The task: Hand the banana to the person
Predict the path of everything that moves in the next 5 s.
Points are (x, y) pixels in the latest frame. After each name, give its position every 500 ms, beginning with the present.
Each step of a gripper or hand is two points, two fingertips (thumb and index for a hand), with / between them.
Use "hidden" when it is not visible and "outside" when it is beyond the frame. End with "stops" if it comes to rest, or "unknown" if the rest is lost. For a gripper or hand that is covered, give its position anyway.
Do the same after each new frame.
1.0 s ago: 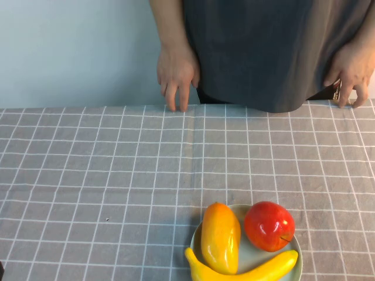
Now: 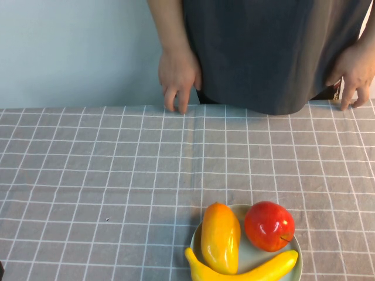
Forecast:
yellow banana: (241, 275) (241, 275) (241, 275) (241, 275) (241, 275) (241, 275) (241, 275) (241, 275) (242, 275) (248, 271) (257, 232)
orange-yellow mango: (221, 238) (221, 238) (221, 238) (221, 238) (221, 238) (221, 238) (221, 238) (221, 238) (222, 237) (226, 233) (228, 232)
pale green plate: (246, 259) (246, 259) (246, 259) (246, 259) (246, 259) (246, 259) (246, 259) (246, 259) (247, 260) (251, 261) (255, 263)
black robot gripper: outside outside outside outside (340, 211)/(359, 235) outside outside outside outside outside (259, 232)/(275, 261)
human hand on the left: (198, 88)/(183, 112) (198, 90)/(182, 114) (198, 92)/(180, 116) (199, 93)/(180, 117) (199, 94)/(181, 118) (199, 96)/(180, 120) (198, 98)/(178, 121) (197, 100)/(176, 122) (168, 108)/(186, 150) (154, 111)/(182, 159) (153, 116)/(188, 162)
human hand on the right: (328, 84)/(343, 109) (327, 83)/(342, 108) (329, 83)/(344, 108) (332, 83)/(348, 109) (335, 85)/(353, 111) (336, 86)/(355, 112) (336, 87)/(355, 112) (337, 88)/(354, 112) stops

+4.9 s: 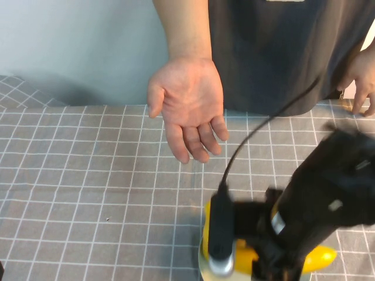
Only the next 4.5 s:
yellow banana: (262, 256) (237, 136) (218, 99) (209, 107) (204, 113) (203, 110) (202, 105) (201, 101) (200, 98) (199, 95)
red apple: hidden (285, 258) (280, 270) (283, 275) stops
black robot gripper: (262, 253)/(275, 280) (249, 151)/(275, 185) (224, 118)/(252, 152) (213, 129)/(237, 151) (275, 101)/(301, 145) (333, 113)/(354, 167) outside outside outside outside
human hand on the left: (152, 115)/(185, 162) (154, 119)/(197, 166) (149, 121)/(200, 162) (146, 123)/(202, 155) (146, 114)/(193, 156) (171, 110)/(196, 147) (183, 109)/(199, 137) (189, 108)/(200, 127) (189, 106)/(200, 119) (183, 104)/(199, 114)

